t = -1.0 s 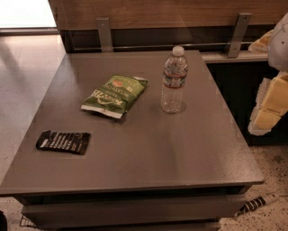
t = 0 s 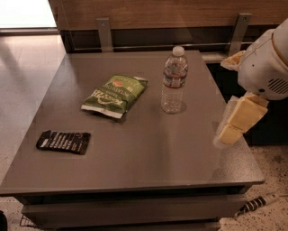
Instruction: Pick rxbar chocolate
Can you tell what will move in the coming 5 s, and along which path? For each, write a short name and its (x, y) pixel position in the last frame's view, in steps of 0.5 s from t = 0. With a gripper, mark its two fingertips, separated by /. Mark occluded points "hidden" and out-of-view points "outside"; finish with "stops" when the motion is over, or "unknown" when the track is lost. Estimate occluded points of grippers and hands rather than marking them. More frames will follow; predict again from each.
black RXBAR chocolate bar: (63, 142) (63, 142) (63, 142) (63, 142) (63, 142) (63, 142) (63, 142) (63, 142) (63, 142) (59, 147) (56, 152)
robot gripper: (222, 64)/(219, 144) (179, 69)/(169, 155) (148, 69)/(136, 158) (144, 71)/(131, 159) (133, 77)/(118, 159) (106, 92)/(90, 169) (88, 106)/(72, 176) (76, 116)/(63, 179) (70, 121)/(58, 176) (63, 132)/(55, 166) (59, 139)/(54, 159)

